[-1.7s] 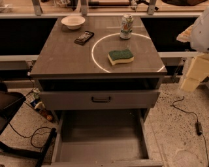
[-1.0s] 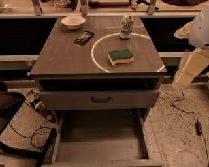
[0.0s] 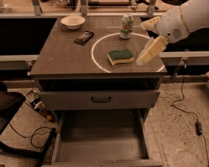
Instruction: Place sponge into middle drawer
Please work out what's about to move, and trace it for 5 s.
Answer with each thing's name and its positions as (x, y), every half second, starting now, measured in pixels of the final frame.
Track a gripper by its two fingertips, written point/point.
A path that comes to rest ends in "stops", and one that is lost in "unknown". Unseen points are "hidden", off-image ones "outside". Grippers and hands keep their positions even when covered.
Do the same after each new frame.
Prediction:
green and yellow sponge: (121, 57) (121, 57) (121, 57) (121, 57) (121, 57) (121, 57) (120, 57) (119, 57) (119, 57) (125, 55) (135, 62)
robot gripper: (141, 25)/(138, 63) (139, 28)/(135, 62) (136, 32)/(131, 62) (133, 36)/(128, 62) (130, 41)/(126, 62) (127, 46)/(123, 63) (126, 48)/(122, 63) (125, 49)/(122, 62) (125, 50)/(122, 62) (132, 47)/(128, 61) (142, 52)/(138, 69)

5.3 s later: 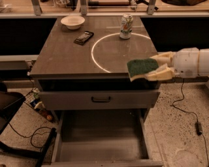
green and yellow sponge: (143, 69) (149, 86) (151, 96) (146, 107) (141, 118) (128, 136) (122, 143) (116, 139) (109, 136) (106, 137) (104, 138)
robot gripper: (150, 58)/(146, 77) (156, 74)/(153, 94) (158, 83)/(155, 104) (153, 96)/(149, 115) (148, 109)/(144, 126) (136, 128)/(131, 144) (129, 134)/(125, 150) (122, 131)/(118, 146) (115, 130)/(110, 142) (112, 131)/(107, 143) (111, 131)/(105, 144)

